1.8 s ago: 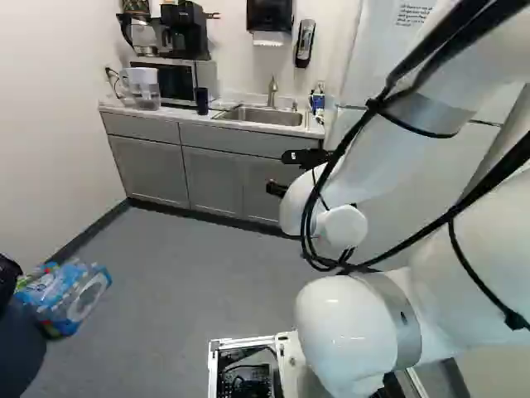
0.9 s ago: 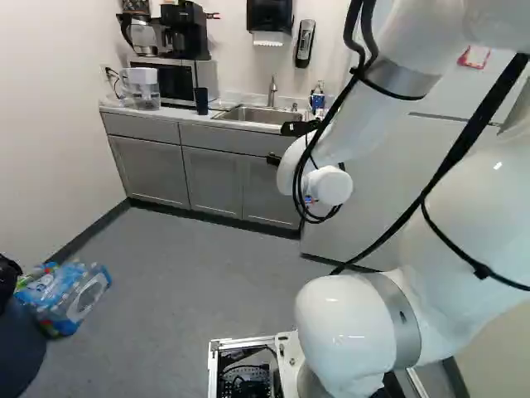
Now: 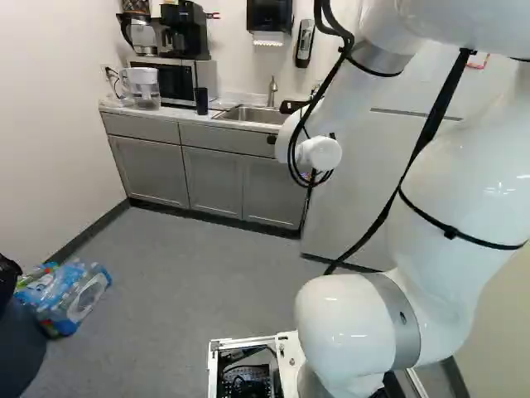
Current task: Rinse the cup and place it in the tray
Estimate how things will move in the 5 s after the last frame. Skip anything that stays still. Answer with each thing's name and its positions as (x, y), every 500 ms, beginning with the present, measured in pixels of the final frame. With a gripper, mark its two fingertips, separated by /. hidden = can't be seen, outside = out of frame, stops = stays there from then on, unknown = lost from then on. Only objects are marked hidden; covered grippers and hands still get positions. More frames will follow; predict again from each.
black two-finger gripper: (272, 136)/(313, 143) (272, 127)/(312, 133) (272, 116)/(311, 123) (271, 108)/(310, 115) (271, 102)/(310, 109) (271, 98)/(310, 104) (271, 93)/(310, 100) (271, 89)/(310, 95) stops

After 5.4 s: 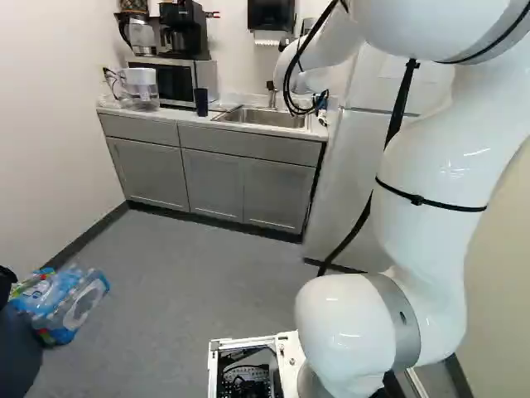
dark blue cup: (201, 102) (203, 104) (212, 106) (219, 109) (221, 111) (220, 113) (219, 116) (219, 119) (219, 122) (219, 124) (219, 127)

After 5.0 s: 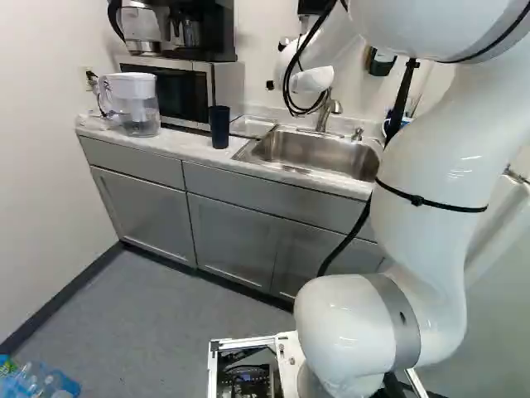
black two-finger gripper: (271, 85)/(310, 90) (272, 85)/(310, 91) (274, 86)/(312, 92) (280, 89)/(315, 95) (286, 92)/(319, 97) (292, 92)/(324, 97) (295, 92)/(327, 97) (296, 92)/(329, 97) (296, 89)/(328, 94) stops

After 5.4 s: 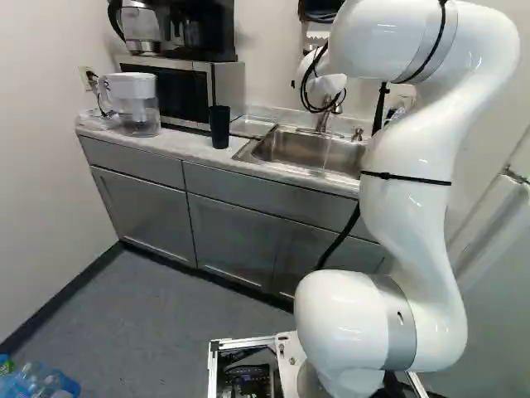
black two-finger gripper: (294, 84)/(325, 89) (292, 85)/(327, 90) (289, 89)/(326, 95) (288, 104)/(325, 110) (287, 119)/(324, 125) (291, 134)/(328, 140) (300, 136)/(335, 142) (307, 137)/(343, 143) (313, 138)/(348, 144) (311, 138)/(347, 144) (300, 139)/(337, 145)

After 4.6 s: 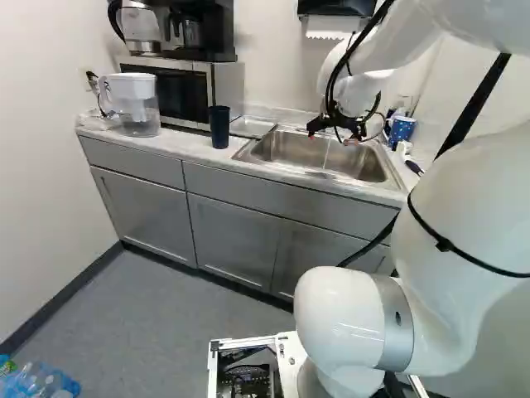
black two-finger gripper: (311, 138)/(346, 144) (297, 139)/(335, 145) (284, 139)/(324, 145) (271, 139)/(312, 145) (258, 138)/(298, 143) (246, 138)/(284, 142) (233, 139)/(272, 141) (219, 139)/(258, 138) (214, 138)/(253, 135) (212, 136)/(250, 134) (208, 133)/(246, 132)

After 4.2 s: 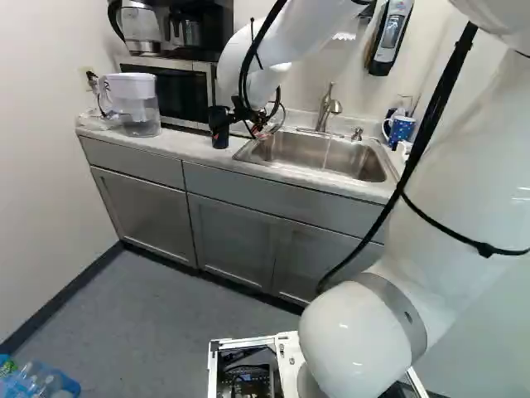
black two-finger gripper: (214, 138)/(253, 135) (211, 135)/(249, 133) (207, 132)/(245, 132) (203, 129)/(241, 130) (202, 129)/(240, 131) (201, 130)/(238, 132) (200, 130)/(237, 133) (200, 130)/(236, 133) (200, 129)/(234, 132) (207, 128)/(227, 130) (207, 128)/(227, 130)

